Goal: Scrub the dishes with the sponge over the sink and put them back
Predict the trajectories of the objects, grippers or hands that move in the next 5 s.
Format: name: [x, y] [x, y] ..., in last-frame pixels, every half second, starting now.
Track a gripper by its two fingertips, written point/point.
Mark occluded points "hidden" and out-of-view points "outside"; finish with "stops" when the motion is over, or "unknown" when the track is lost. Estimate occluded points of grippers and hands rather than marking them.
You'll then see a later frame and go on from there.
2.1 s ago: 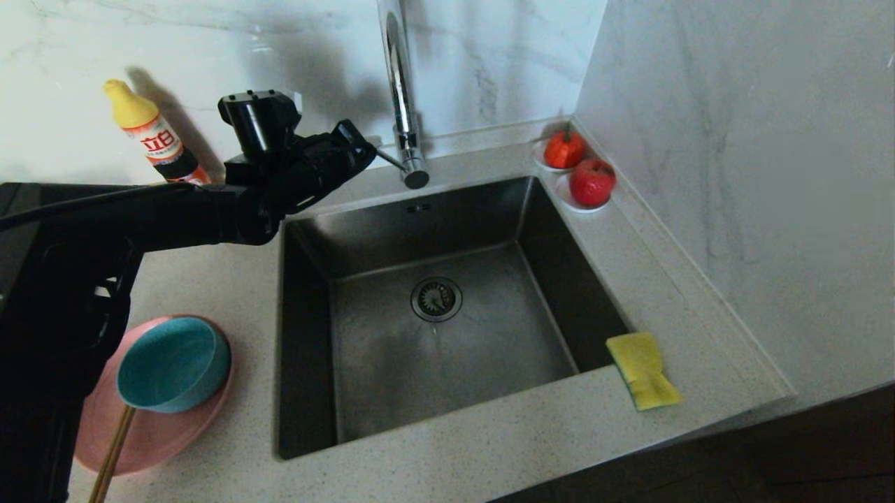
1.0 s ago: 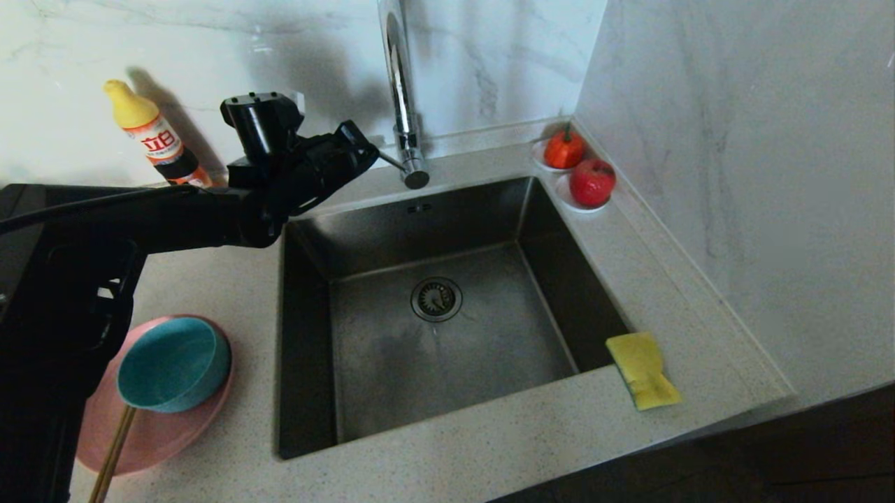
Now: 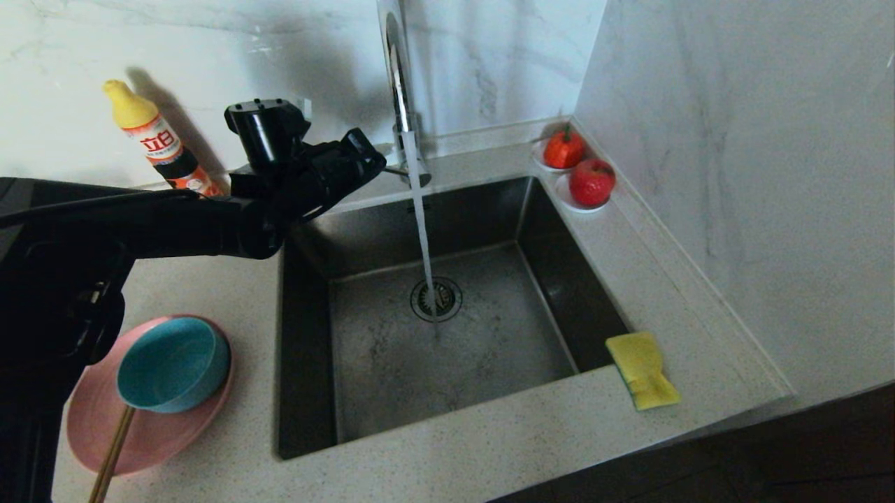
robot's left gripper: [386, 146]/[387, 146] [347, 118]/[347, 118] [278, 79]/[279, 79] [97, 36]/[98, 35] outside outside outside [5, 471]/[7, 471] [34, 497]/[36, 497] outside outside

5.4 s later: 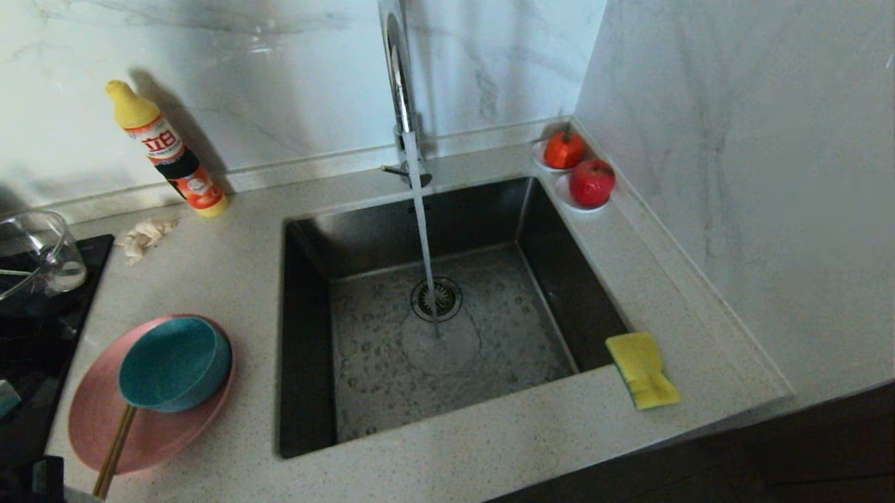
pair of wooden chopsticks: [118, 442] [118, 442] [118, 442] [118, 442] [118, 442] [118, 441] [119, 439] [118, 438] [118, 437] [110, 440] [77, 426]
robot's left gripper: outside/[93, 502] outside/[119, 502] outside outside outside outside/[157, 472] outside/[162, 454] outside/[162, 451] outside/[152, 461] [114, 490]/[121, 485] [113, 485]/[120, 480]

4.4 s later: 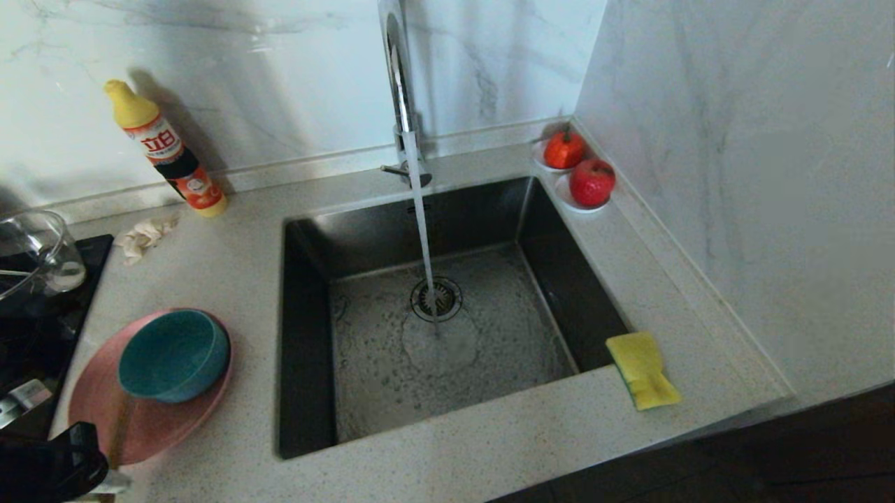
pair of wooden chopsticks: [116, 443] [83, 429] [57, 399] [26, 351] [41, 243] [151, 183] [269, 237] [331, 299] [365, 321] [386, 315] [398, 287]
robot's left gripper: [110, 493]/[126, 481] [114, 488]/[121, 483] [102, 460]/[108, 455] [76, 407]/[82, 403] [74, 290]/[78, 287] [207, 258]/[209, 256] [296, 327]/[299, 329] [319, 391]/[322, 395] [358, 390]/[361, 394] [376, 375]/[380, 378] [395, 347]/[399, 349]

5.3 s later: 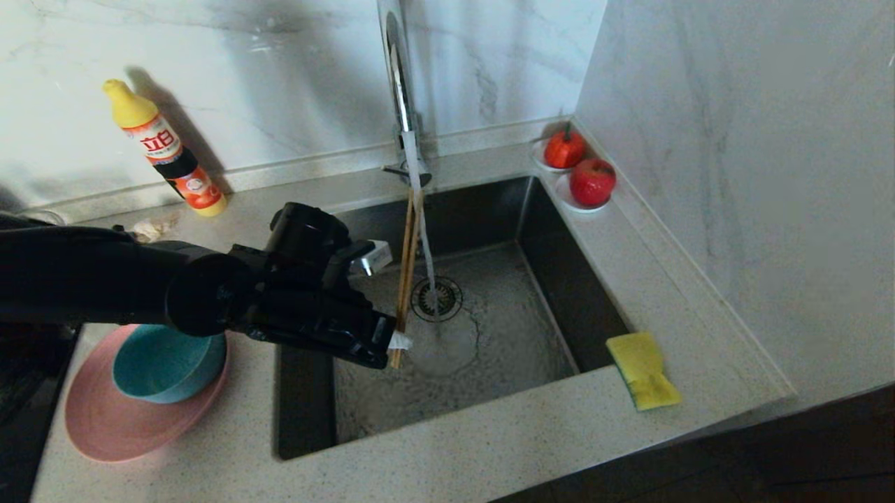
pair of wooden chopsticks: [406, 279] [417, 269] [417, 263] [418, 249] [418, 235] [414, 251] [394, 284] [329, 270] [254, 244] [219, 238] [148, 180]
robot's left gripper: [403, 338]/[407, 339] [415, 324]/[418, 325] [416, 319]/[419, 320] [419, 302]/[422, 303] [424, 286]/[427, 287] [419, 305]/[423, 306] [397, 346]/[401, 347] [351, 340]/[356, 340] [277, 329]/[282, 329] [251, 325]/[257, 325] [222, 284]/[229, 283]

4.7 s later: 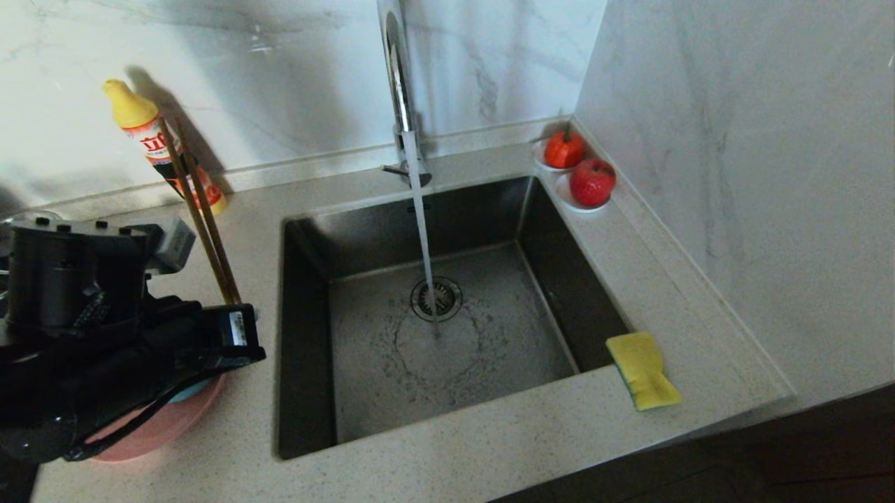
pair of wooden chopsticks: [208, 232] [96, 135] [0, 56] hidden hidden hidden hidden hidden hidden hidden hidden
robot's left gripper: [245, 314]/[252, 313] [176, 238]/[184, 237] [2, 95]/[13, 93] outside outside outside outside outside outside outside outside

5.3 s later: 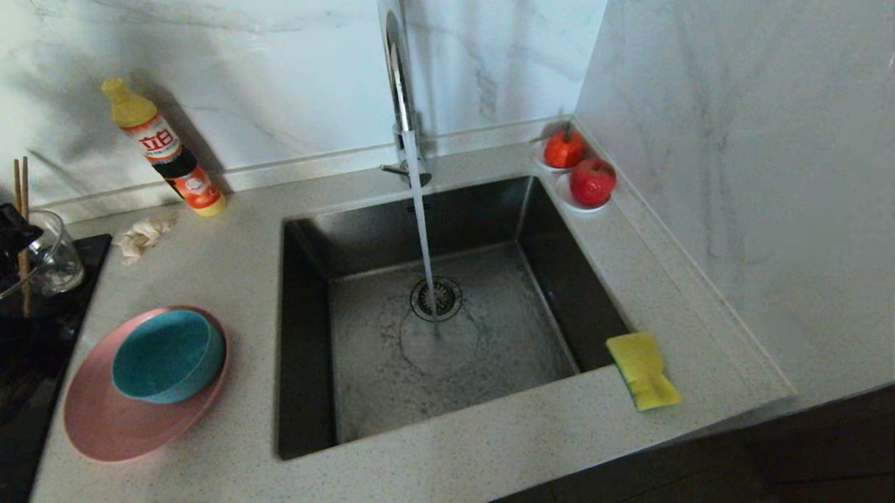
robot's left gripper: outside/[0, 216] outside outside outside outside outside [49, 410]/[50, 410] [71, 481]/[72, 481] outside [64, 481]/[66, 480] [83, 449]/[85, 449]

